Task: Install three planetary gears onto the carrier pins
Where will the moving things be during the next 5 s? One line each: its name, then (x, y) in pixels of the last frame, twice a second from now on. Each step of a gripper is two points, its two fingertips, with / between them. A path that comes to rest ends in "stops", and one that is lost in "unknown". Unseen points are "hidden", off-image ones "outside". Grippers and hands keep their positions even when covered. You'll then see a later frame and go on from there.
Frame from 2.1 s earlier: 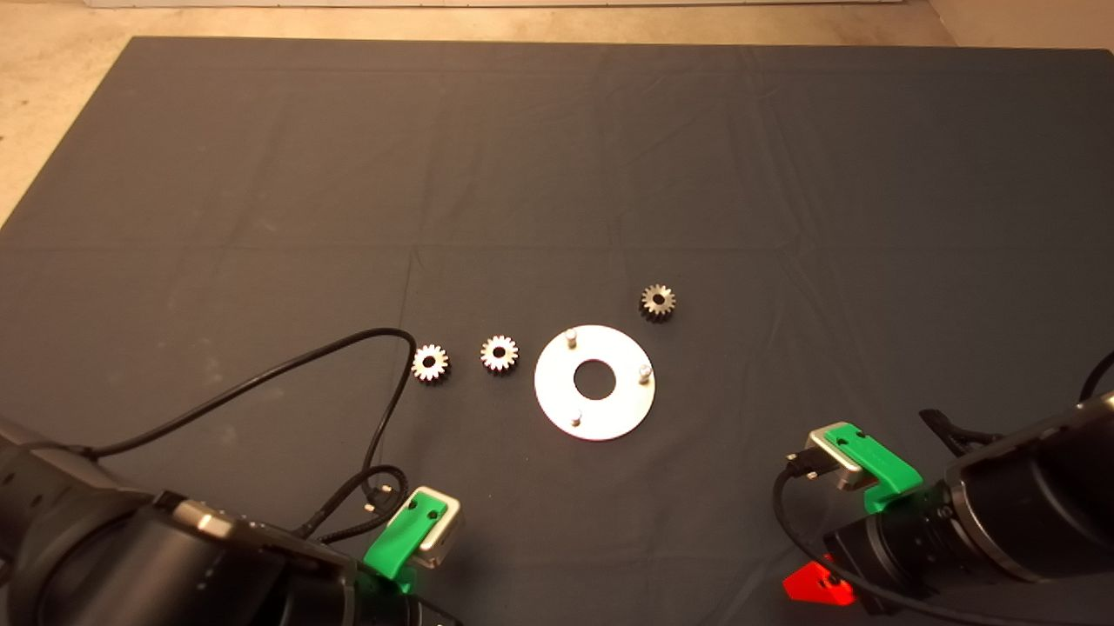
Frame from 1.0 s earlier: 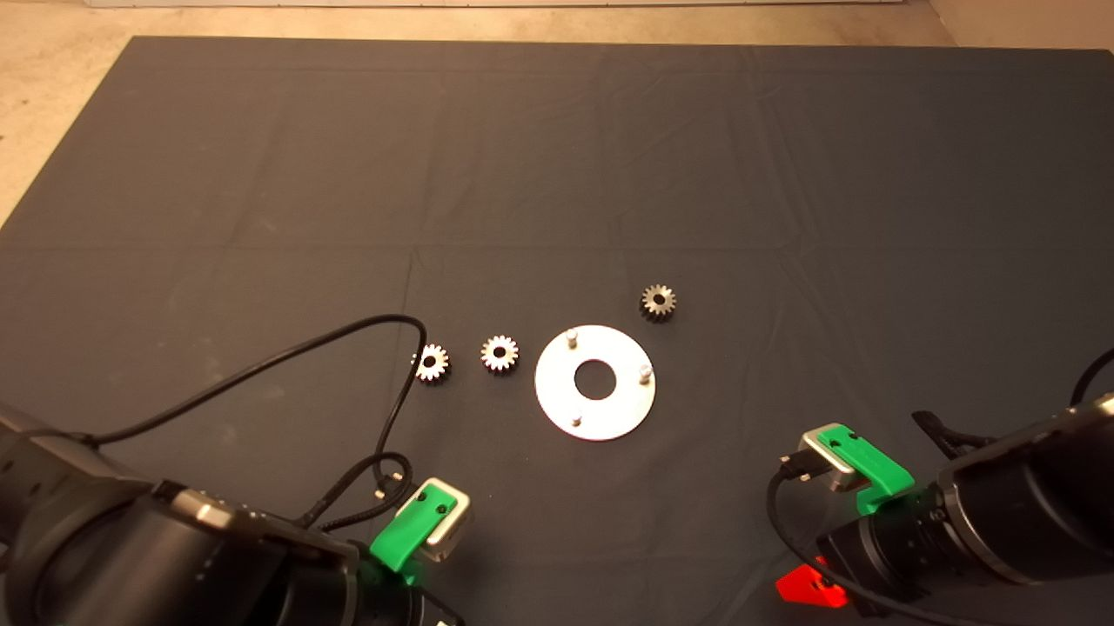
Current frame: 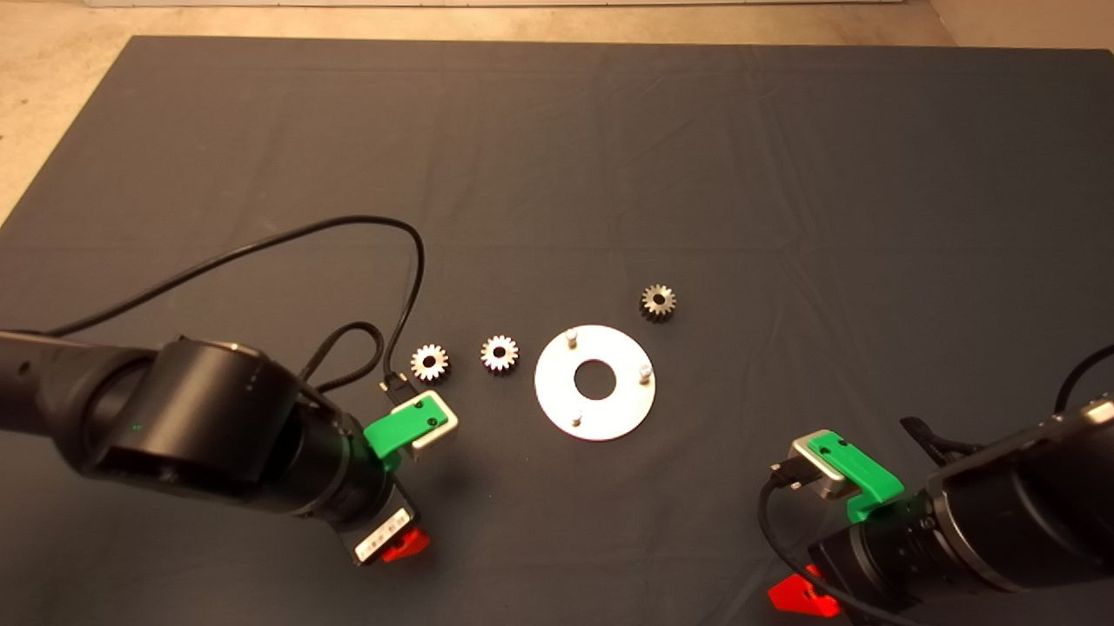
robot's left gripper: (374, 478)/(420, 542) (362, 411)/(403, 470) (357, 378)/(398, 431) (367, 366)/(408, 416) (389, 359)/(430, 406) (402, 356)/(443, 403) (404, 356)/(445, 403) (411, 354)/(452, 400) (416, 349)/(457, 393) (419, 362)/(457, 404) (424, 364)/(459, 401)
robot's right gripper: (779, 595)/(849, 560) (777, 605)/(847, 571) (776, 605)/(846, 571) (770, 608)/(838, 571) (761, 612)/(829, 573) (765, 605)/(833, 568) (804, 588)/(873, 557) (811, 575)/(880, 544) stops

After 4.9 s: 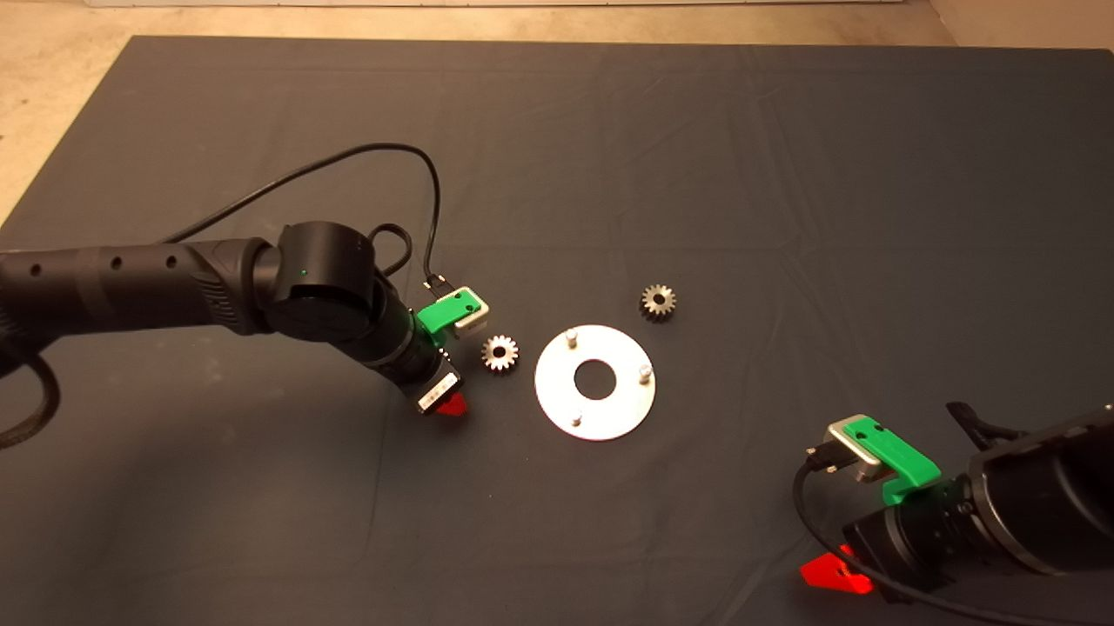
robot's left gripper: (423, 365)/(459, 403) (427, 365)/(458, 397) (436, 362)/(463, 388) (436, 363)/(457, 384) (437, 364)/(455, 382) (438, 365)/(454, 381) (446, 378)/(461, 395) (447, 374)/(463, 395) (516, 390)/(531, 414) (525, 385)/(540, 408) (553, 379)/(569, 401)
robot's right gripper: (811, 571)/(880, 540) (811, 571)/(880, 540) (811, 571)/(880, 540) (810, 568)/(880, 537) (810, 567)/(880, 536) (811, 567)/(880, 536) (837, 550)/(907, 520) (849, 545)/(920, 515) (851, 544)/(922, 515) (843, 546)/(912, 514) (832, 556)/(899, 521)

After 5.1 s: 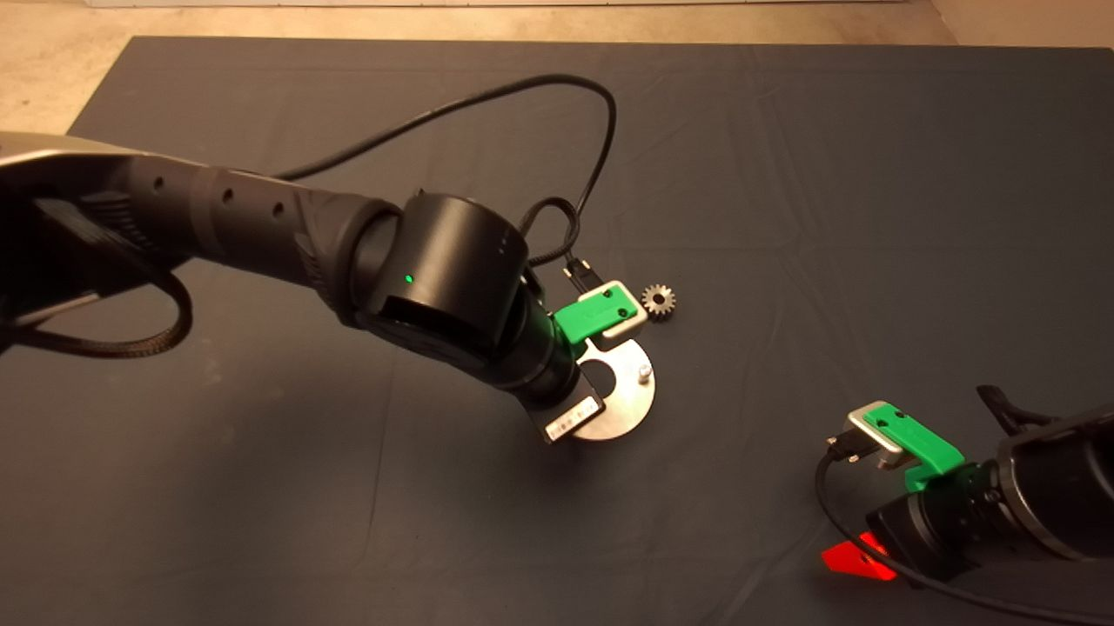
robot's left gripper: (559, 380)/(575, 403) (573, 399)/(589, 422) (589, 415)/(605, 436) (587, 414)/(603, 435) (584, 405)/(599, 426) (581, 401)/(596, 421) stops

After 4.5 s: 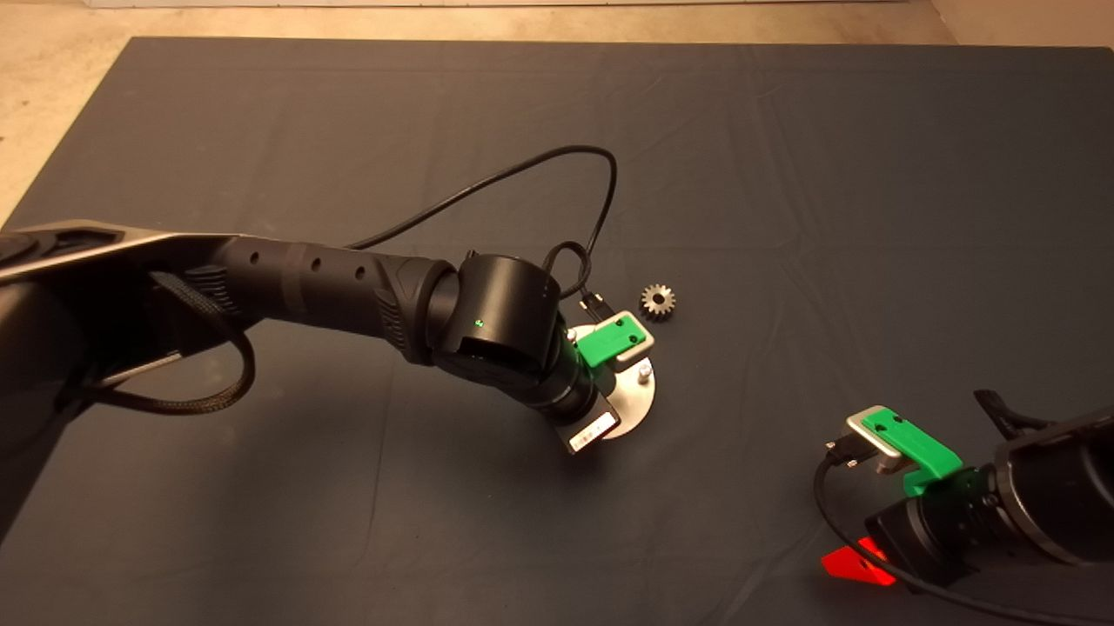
robot's left gripper: (576, 399)/(591, 418) (574, 398)/(589, 418) (576, 399)/(591, 420) (576, 399)/(591, 420) (576, 399)/(590, 420) (576, 400)/(590, 420) (571, 406)/(586, 427) (572, 406)/(586, 426) (571, 403)/(588, 429) (566, 397)/(591, 432) (535, 320)/(566, 360)

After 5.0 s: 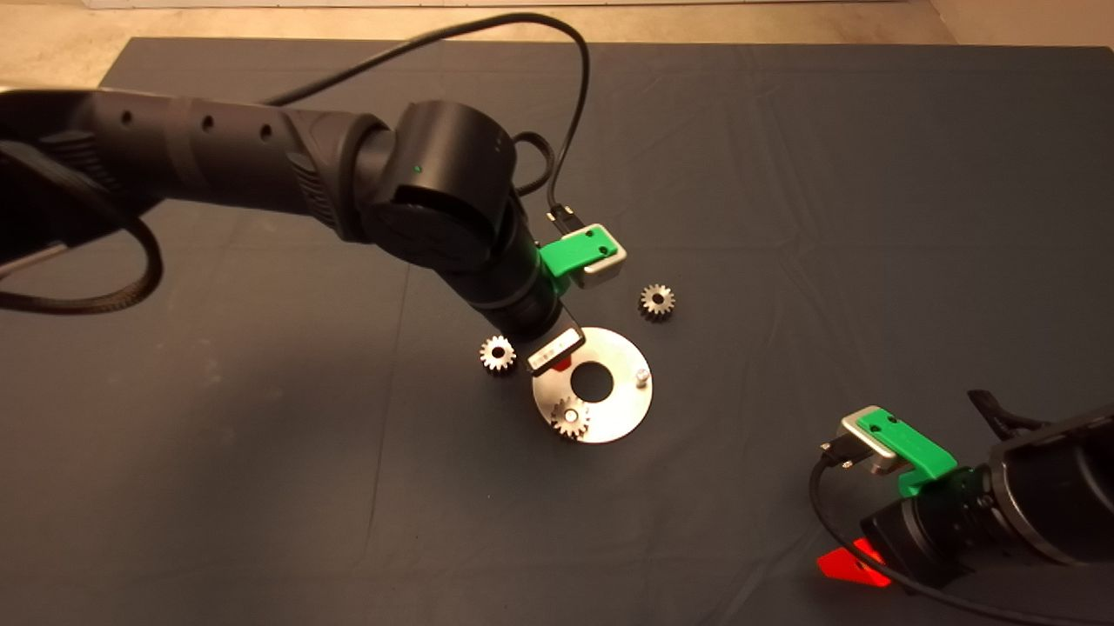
robot's left gripper: (535, 320)/(566, 360) (490, 307)/(519, 344) (492, 357)/(520, 392) (482, 340)/(509, 374) (484, 327)/(511, 359) (489, 350)/(516, 381) (488, 346)/(514, 377) (489, 345)/(513, 373) (489, 346)/(507, 367) stops

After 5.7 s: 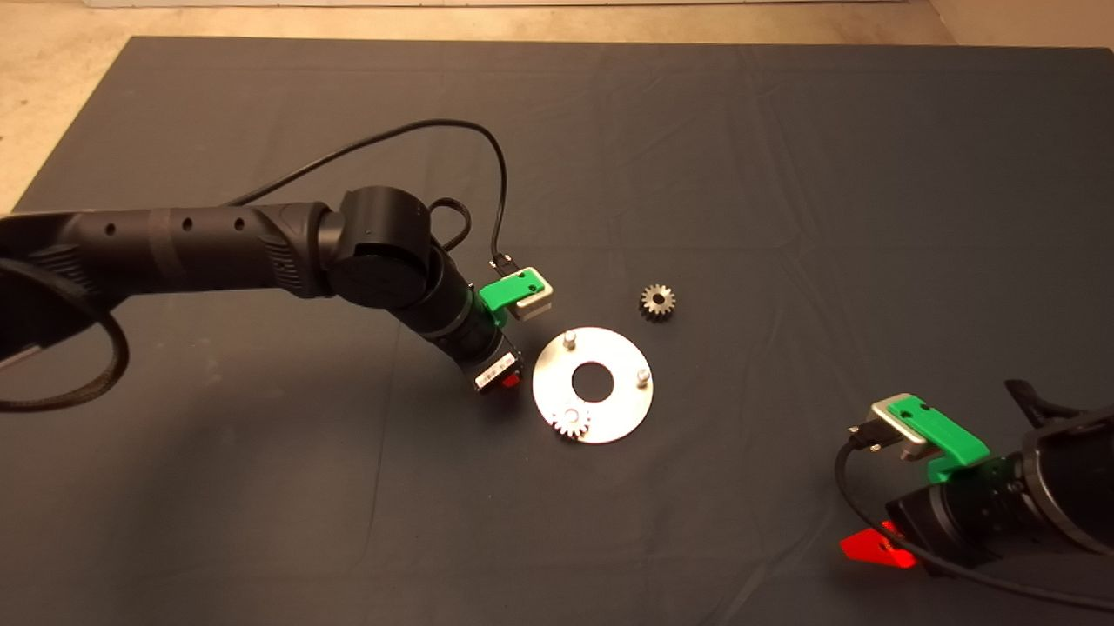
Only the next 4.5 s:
robot's left gripper: (498, 361)/(507, 372) (511, 315)/(520, 328) (549, 327)/(558, 341) (557, 330)/(565, 344) (557, 326)/(565, 339) (562, 322)/(571, 335) (574, 313)/(582, 325) (574, 311)/(582, 323) (573, 325)/(581, 337) (569, 327)/(577, 339)
robot's right gripper: (852, 545)/(923, 516) (875, 538)/(950, 513) (882, 526)/(958, 501) (910, 514)/(987, 485) (922, 515)/(1000, 486) (927, 514)/(1005, 485) stops

